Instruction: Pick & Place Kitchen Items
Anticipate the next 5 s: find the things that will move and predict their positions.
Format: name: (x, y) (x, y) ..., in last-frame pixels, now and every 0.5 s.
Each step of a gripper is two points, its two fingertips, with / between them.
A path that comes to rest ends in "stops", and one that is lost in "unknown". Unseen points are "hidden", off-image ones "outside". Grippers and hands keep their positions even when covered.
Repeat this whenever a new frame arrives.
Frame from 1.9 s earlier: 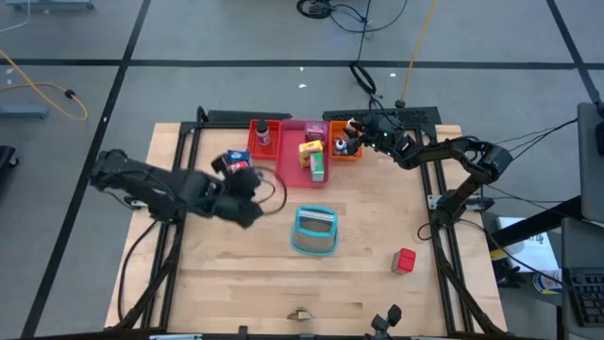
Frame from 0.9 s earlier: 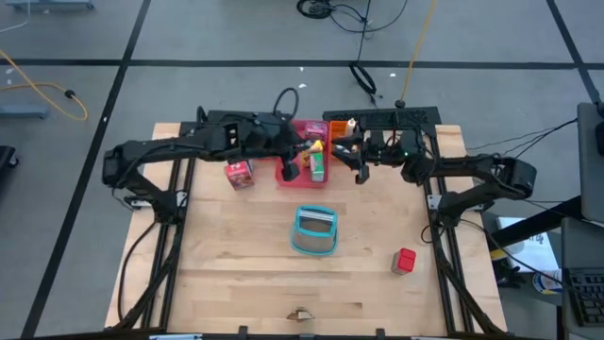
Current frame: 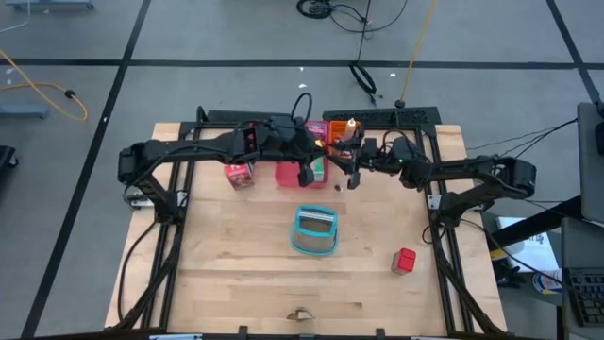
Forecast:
small white vial: (338, 188) (332, 194) (328, 197) (328, 197) (328, 197) (328, 197) (328, 199) (337, 191) (349, 173) (359, 152) (360, 138)
robot's left gripper: (327, 150)/(327, 151) (315, 151)/(315, 151) stops
robot's right gripper: (326, 154)/(328, 144) (339, 166)/(342, 158) (344, 186)/(347, 179) (340, 199)/(343, 191) (335, 206)/(337, 196) (326, 206)/(330, 194) (330, 201)/(331, 196) (337, 193)/(338, 190) (350, 177)/(351, 175) (361, 152)/(363, 150) (358, 134)/(360, 132)

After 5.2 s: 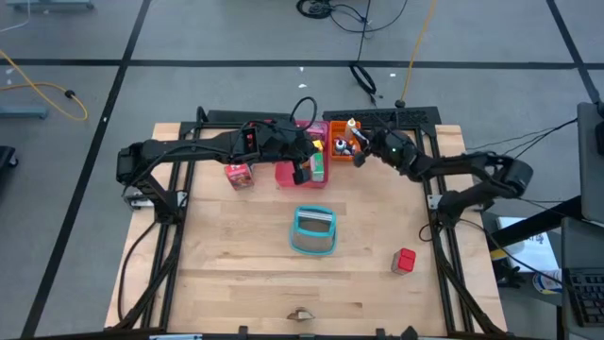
robot's right gripper: (355, 133)/(357, 131) (351, 134)/(354, 131) (348, 138)/(354, 132) (361, 179)/(363, 169) (380, 218)/(379, 209) (381, 244)/(379, 239) (379, 261)/(378, 259) (404, 261)/(405, 260) (425, 271)/(427, 270) (413, 265)/(416, 263) (404, 271)/(417, 262)

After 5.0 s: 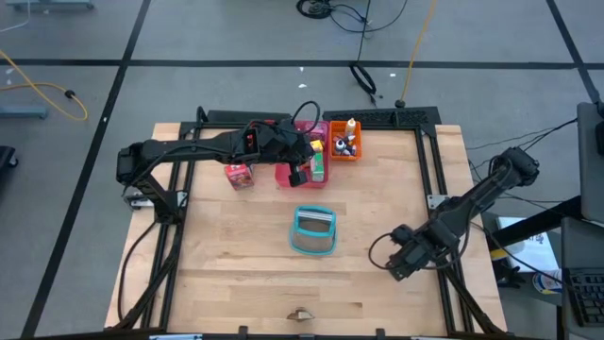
spice jar with red lid: hidden (402, 262) (389, 260) (373, 257) (366, 256) (366, 256) (365, 253) (368, 242) (371, 232) (365, 206) (356, 178)
robot's left gripper: (313, 151)/(314, 152) (313, 151)/(313, 152) (313, 151)/(313, 152) (313, 151)/(313, 153) (313, 151)/(313, 153) (312, 152)/(312, 153) (312, 152)/(312, 153) (312, 152)/(312, 153) (312, 152)/(312, 153) (313, 152)/(313, 153) (324, 161)/(324, 162)
robot's right gripper: (404, 271)/(417, 262) (401, 277)/(418, 267) (387, 267)/(402, 258) (372, 257)/(385, 248) (367, 266)/(380, 257) (360, 267)/(371, 260) (359, 265)/(368, 257) (361, 264)/(369, 256) (374, 248)/(382, 241) (375, 219)/(381, 210) (360, 191)/(364, 179)

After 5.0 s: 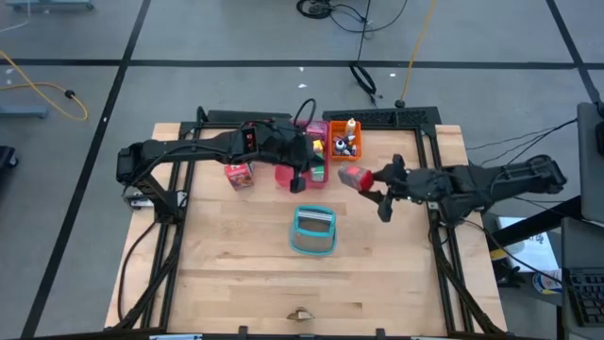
spice jar with red lid: (356, 178) (342, 176) (333, 172) (327, 174) (323, 176) (316, 167) (298, 146) (277, 135) (261, 136) (256, 133) (253, 129)
robot's left gripper: (324, 161)/(324, 162) (325, 157)/(325, 171) (326, 157)/(325, 176) (327, 154)/(326, 173) (329, 168)/(327, 182) (326, 167)/(324, 179) (305, 140)/(308, 152) (279, 130)/(284, 139) (263, 130)/(270, 137) (252, 125)/(260, 131) (255, 123)/(260, 132)
robot's right gripper: (360, 191)/(364, 179) (346, 189)/(350, 177) (339, 186)/(341, 173) (337, 186)/(339, 173) (332, 189)/(333, 176) (333, 190)/(333, 176) (336, 190)/(339, 173) stops

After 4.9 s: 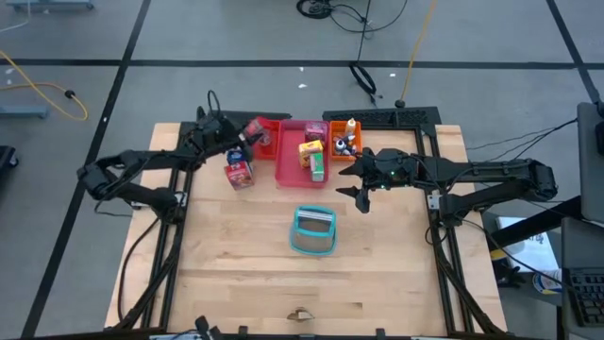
spice jar with red lid: (254, 129) (254, 130) (261, 138) stops
orange snack packet: (301, 314) (301, 314) (301, 314) (301, 314) (301, 314) (301, 314) (301, 314) (301, 314) (301, 314) (301, 314) (293, 298)
robot's left gripper: (256, 124)/(262, 133) (254, 125)/(259, 133) (259, 126)/(264, 135) (256, 123)/(264, 135) (257, 116)/(263, 127) (265, 157)/(263, 171) (267, 213)/(262, 229) (267, 263)/(260, 280) (286, 298)/(280, 317) (296, 303)/(292, 322) (295, 313)/(295, 314)

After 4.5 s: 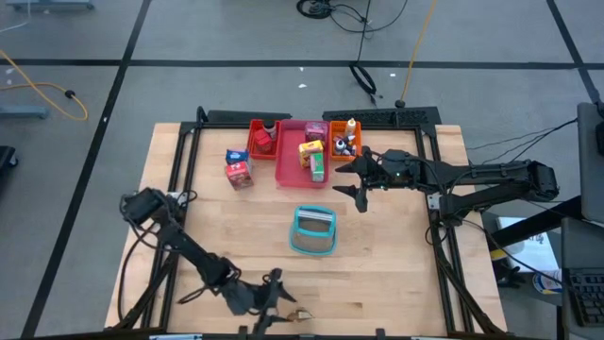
orange snack packet: (301, 314) (293, 298) (286, 281) (270, 229) (259, 178) (252, 149) (248, 135) (246, 134) (252, 137) (257, 139) (258, 139)
robot's left gripper: (296, 303)/(292, 322) (295, 313)/(295, 314) (284, 282)/(284, 282) (262, 231)/(262, 231) (253, 169)/(253, 169) (251, 139)/(252, 139) (244, 129)/(244, 129) (242, 129)/(242, 129) (245, 134)/(245, 134) (254, 130)/(254, 130) (253, 135)/(253, 135)

